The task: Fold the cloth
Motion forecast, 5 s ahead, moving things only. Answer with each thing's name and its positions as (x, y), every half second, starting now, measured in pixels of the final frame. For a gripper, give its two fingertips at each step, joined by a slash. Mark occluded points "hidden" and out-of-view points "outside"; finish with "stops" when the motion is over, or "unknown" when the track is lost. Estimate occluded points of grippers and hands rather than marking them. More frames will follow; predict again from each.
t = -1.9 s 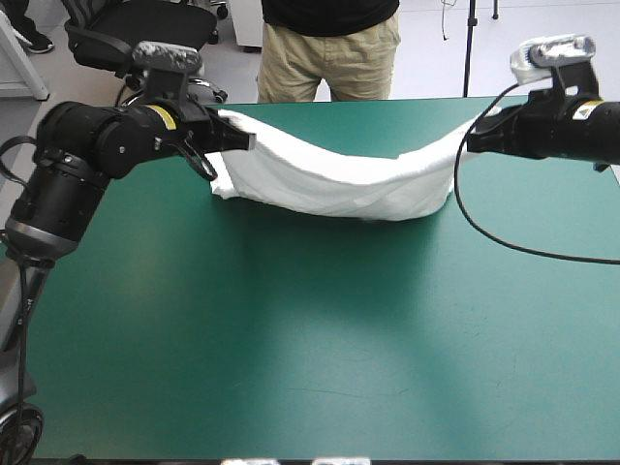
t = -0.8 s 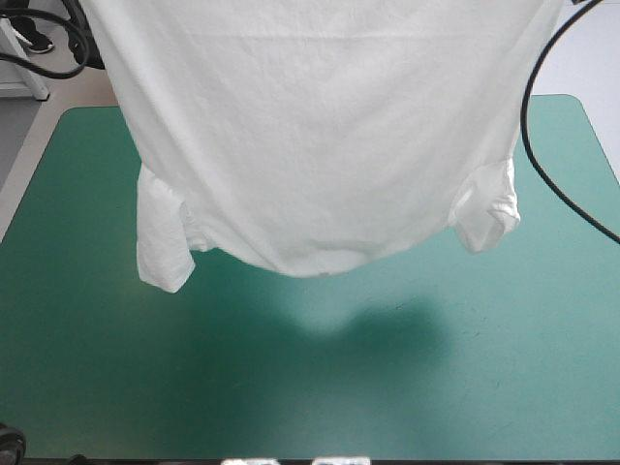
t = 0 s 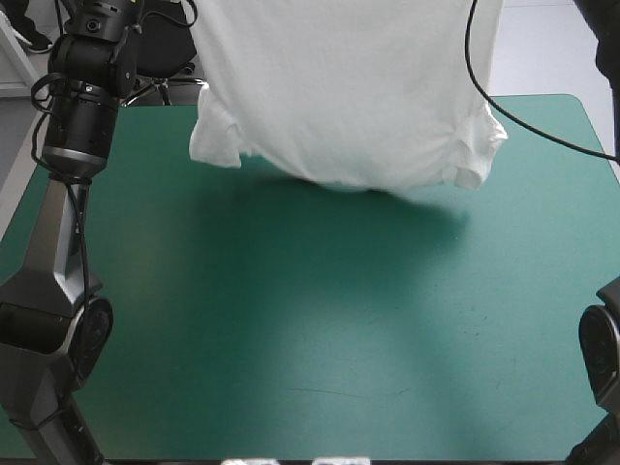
white t-shirt: (347, 78) (337, 57) (333, 122) (335, 157) (333, 228) (332, 254) (333, 264) stops
left gripper: outside (190, 2)/(193, 4) (214, 80)/(216, 83) (212, 186)/(213, 190) (207, 322)/(208, 325) (193, 355)/(198, 361) (180, 290)/(209, 314) (181, 221)/(222, 234) (203, 217)/(242, 226) (212, 228)/(246, 237) (229, 233)/(240, 237)
right gripper: outside outside (442, 106)/(444, 103) (435, 217)/(438, 214) (449, 309)/(451, 306) (464, 334)/(469, 330) (461, 284)/(485, 273) (444, 236)/(474, 226) (441, 227)/(472, 218) (442, 229)/(474, 220) (437, 221)/(470, 213)

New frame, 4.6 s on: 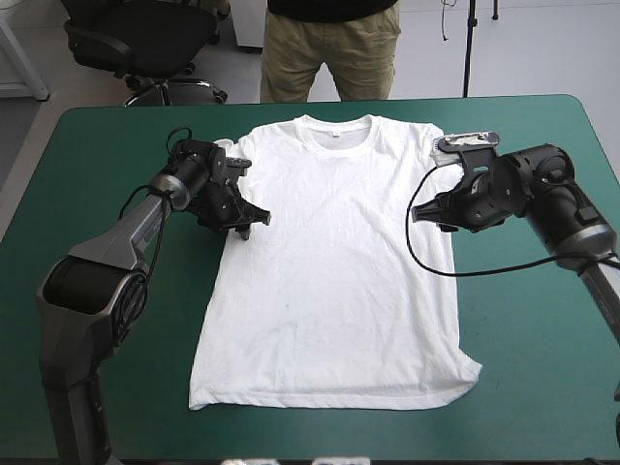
white t-shirt: (333, 266) (333, 266) (333, 266) (333, 266) (333, 266) (332, 266) (325, 238) (327, 208) (329, 178) (331, 148) (325, 209)
left gripper: (213, 231)/(246, 239) (232, 233)/(239, 236) (232, 233)/(238, 236) (232, 233)/(238, 236) (232, 233)/(238, 236) (231, 229)/(237, 232) (203, 162)/(206, 165) (206, 146)/(209, 149) (209, 131)/(212, 134) (212, 116)/(215, 119) (203, 224)/(206, 227)
right gripper: (443, 230)/(475, 220) (436, 219)/(469, 211) (439, 220)/(471, 215) (433, 228)/(463, 225) (436, 232)/(443, 231) (428, 231)/(433, 229) (449, 162)/(453, 159) (444, 150)/(448, 147) (439, 138)/(442, 136) (433, 127)/(436, 124) (438, 227)/(441, 224)

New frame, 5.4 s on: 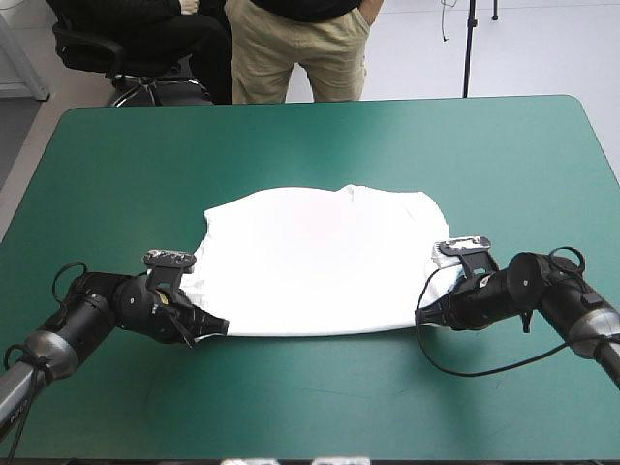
left gripper: (196, 319)/(198, 323) (175, 336)/(203, 352) (147, 274)/(176, 275) (140, 275)/(174, 279) (149, 292)/(183, 293) (166, 295)/(181, 296) (197, 289)/(202, 292) (232, 283)/(238, 286) (196, 280)/(210, 283) (160, 277)/(183, 281) (125, 274)/(157, 279)
right gripper: (443, 315)/(446, 312) (441, 341)/(442, 313) (456, 277)/(461, 246) (460, 255)/(456, 220) (460, 251)/(455, 215) (461, 251)/(455, 215) (462, 253)/(456, 217) (463, 256)/(457, 219) (457, 257)/(463, 230) (451, 259)/(468, 241) (445, 261)/(474, 252)

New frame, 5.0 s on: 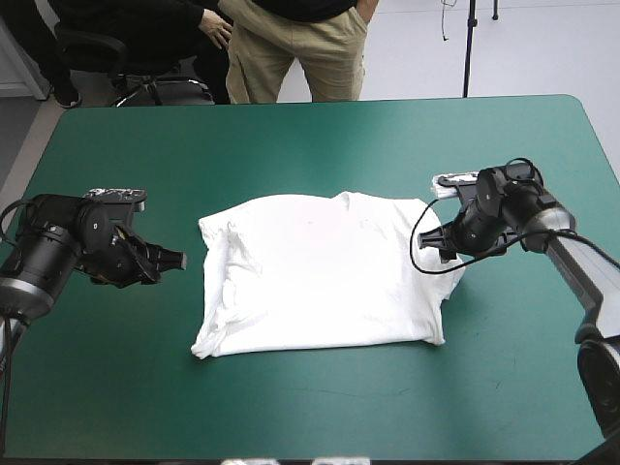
left gripper: (125, 274)/(157, 279) (131, 275)/(163, 281) (133, 275)/(165, 280) (134, 275)/(166, 280) (136, 274)/(169, 279) (143, 280)/(176, 285) (167, 305)/(199, 311) (185, 335)/(217, 341) (201, 349)/(217, 353) (209, 349)/(214, 352) (209, 349)/(214, 352)
right gripper: (445, 261)/(474, 252) (440, 269)/(462, 266) (443, 265)/(449, 262) (420, 255)/(424, 252) (371, 274)/(380, 270) (365, 276)/(392, 271) (413, 295)/(441, 287) (436, 302)/(465, 293) (438, 312)/(464, 301) (437, 323)/(457, 315) (433, 330)/(443, 326)

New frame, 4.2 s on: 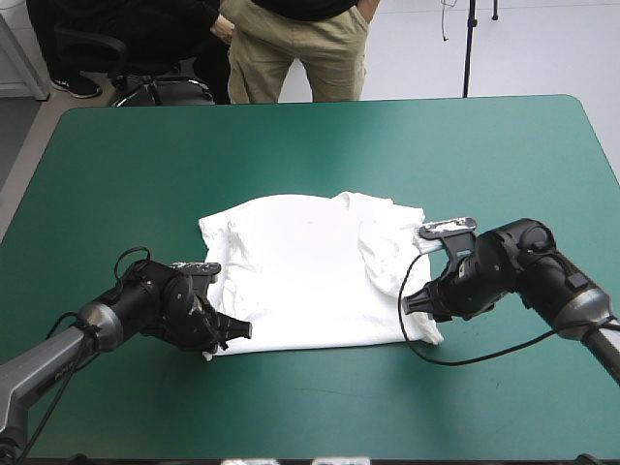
white t-shirt: (315, 274) (315, 274) (315, 274) (315, 259) (316, 239) (317, 223) stops
left gripper: (209, 349)/(214, 352) (209, 349)/(214, 352) (209, 349)/(214, 352) (212, 304)/(216, 307) (215, 248)/(219, 251) (215, 200)/(224, 203) (204, 193)/(236, 198) (247, 194)/(265, 198) (294, 220)/(299, 222) (300, 232)/(305, 233) (300, 232)/(305, 233)
right gripper: (439, 320)/(464, 308) (435, 326)/(451, 320) (431, 333)/(438, 331) (426, 295)/(431, 294) (420, 246)/(425, 245) (415, 205)/(422, 203) (408, 203)/(431, 199) (422, 195)/(447, 188) (424, 196)/(450, 190) (422, 199)/(446, 192) (409, 215)/(422, 203)

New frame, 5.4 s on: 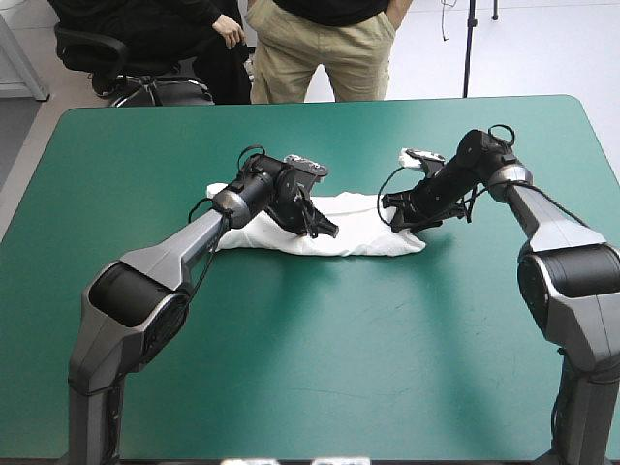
white t-shirt: (314, 223) (309, 218) (299, 206) (296, 206) (277, 212) (262, 216) (262, 216) (262, 216) (259, 218) (263, 210) (393, 212)
left gripper: (300, 232)/(305, 233) (300, 232)/(305, 233) (299, 230)/(304, 232) (236, 172)/(240, 174) (190, 208)/(193, 211) (152, 239)/(155, 242) (155, 238)/(158, 241) (158, 238)/(161, 241) (158, 238)/(161, 241) (162, 238)/(165, 241) (164, 236)/(167, 239)
right gripper: (395, 231)/(408, 216) (386, 203)/(390, 198) (365, 181)/(369, 177) (356, 184)/(359, 180) (298, 200)/(308, 193) (254, 211)/(270, 203) (287, 200)/(303, 193) (307, 217)/(324, 205) (296, 232)/(316, 223) (307, 217)/(313, 214) (433, 226)/(439, 224)

